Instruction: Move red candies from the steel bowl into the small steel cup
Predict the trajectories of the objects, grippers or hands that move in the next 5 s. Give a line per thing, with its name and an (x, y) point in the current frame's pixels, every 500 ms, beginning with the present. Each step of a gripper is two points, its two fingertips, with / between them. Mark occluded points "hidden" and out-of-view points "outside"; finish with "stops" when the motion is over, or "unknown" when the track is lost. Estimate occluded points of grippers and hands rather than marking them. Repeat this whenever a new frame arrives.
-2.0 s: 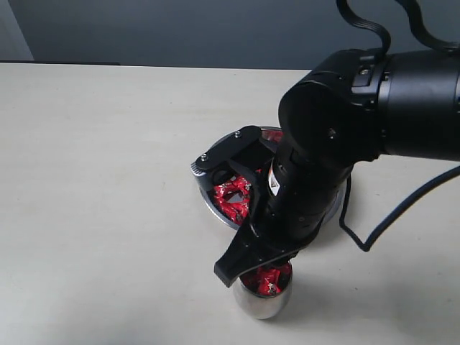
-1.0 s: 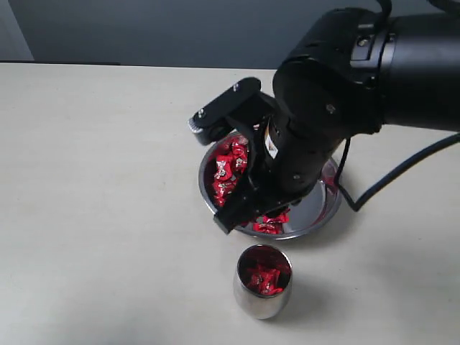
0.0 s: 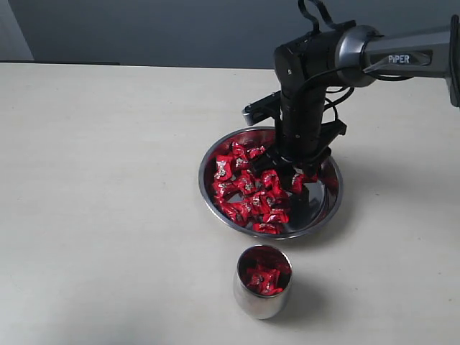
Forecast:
red wrapped candy: (298, 183) hidden hidden hidden hidden hidden (253, 275) stops
robot's right gripper: (282, 189)/(305, 177) (289, 194)/(298, 189) (289, 188)/(295, 185) (276, 164)/(283, 161) (262, 242)/(270, 236) (256, 270)/(264, 263) (252, 281)/(271, 264) (259, 191)/(277, 176) (267, 179)/(286, 169) (265, 198)/(283, 188) (271, 195)/(281, 189)

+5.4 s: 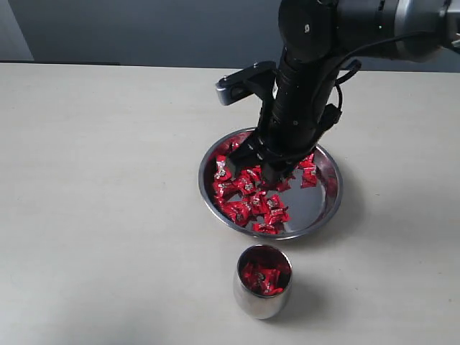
red wrapped candy: (272, 183) hidden (268, 272) (271, 271) stops
robot's right gripper: (261, 182)/(273, 176) (247, 247)/(259, 236) (240, 276)/(254, 262) (247, 257)/(264, 240) (266, 190)/(283, 180) (256, 201)/(275, 188) (257, 214)/(275, 201) (260, 213)/(270, 206) (256, 174)/(268, 168) (257, 201)/(270, 192) (275, 181)/(287, 175)

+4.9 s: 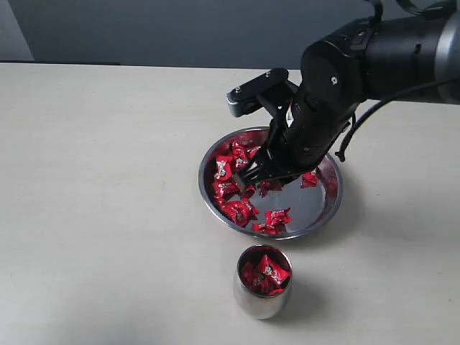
red wrapped candy: hidden (266, 182) (264, 198) (262, 202) (260, 205) (260, 204) (262, 200) (262, 200) (262, 202) (260, 202) (260, 191)
robot's right gripper: (267, 184)/(279, 177) (274, 179)/(286, 173) (270, 181)/(287, 173) (270, 204)/(285, 196) (270, 206)/(285, 198) (275, 197)/(275, 197) (269, 186)/(281, 180) (252, 196)/(273, 187) (246, 199)/(266, 191) (253, 205)/(258, 202) (253, 199)/(255, 199)

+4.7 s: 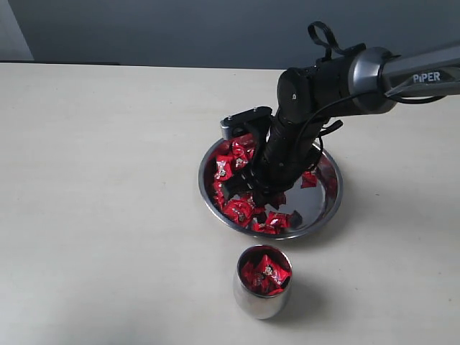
red wrapped candy: (259, 201) (261, 185) (268, 214) (273, 242) (269, 281) stops
robot's right gripper: (254, 204)/(257, 203) (251, 189)/(253, 188) (266, 183)/(268, 182) (263, 247)/(266, 245) (255, 272)/(264, 264) (269, 190)/(285, 182) (259, 189)/(279, 179) (271, 197)/(291, 189) (268, 200)/(288, 192) (276, 181)/(276, 181) (273, 160)/(273, 159)

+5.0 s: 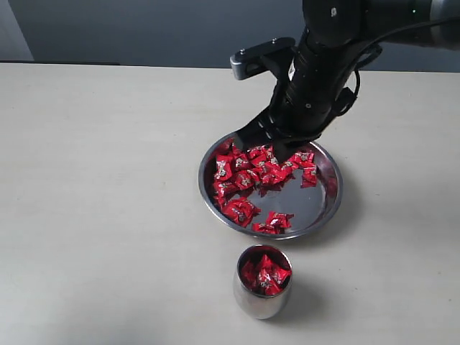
robot's right gripper: (273, 160)/(273, 159) (267, 218)/(268, 217) (275, 261)/(275, 261) (261, 265)/(269, 259) (249, 217)/(264, 206) (283, 177)/(301, 170) (271, 212)/(292, 204) (269, 216)/(291, 208) (269, 216)/(290, 208) (263, 183)/(283, 176) (266, 174)/(287, 166)

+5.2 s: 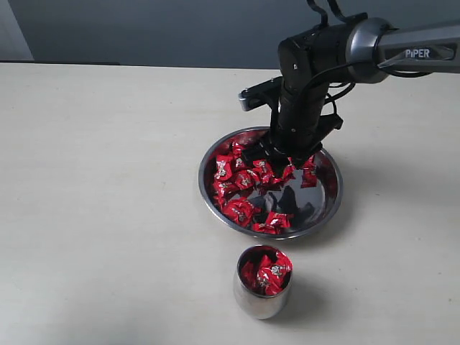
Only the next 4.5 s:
red wrapped candy: (309, 178) (309, 177) (310, 176) (310, 177) hidden hidden hidden hidden hidden (257, 268)
robot's right gripper: (271, 175)/(291, 167) (288, 176)/(309, 166) (295, 181)/(315, 171) (302, 182)/(315, 175) (300, 174)/(310, 169) (268, 193)/(281, 186) (255, 248)/(268, 237) (259, 272)/(271, 261) (245, 272)/(265, 256) (251, 241)/(271, 225)

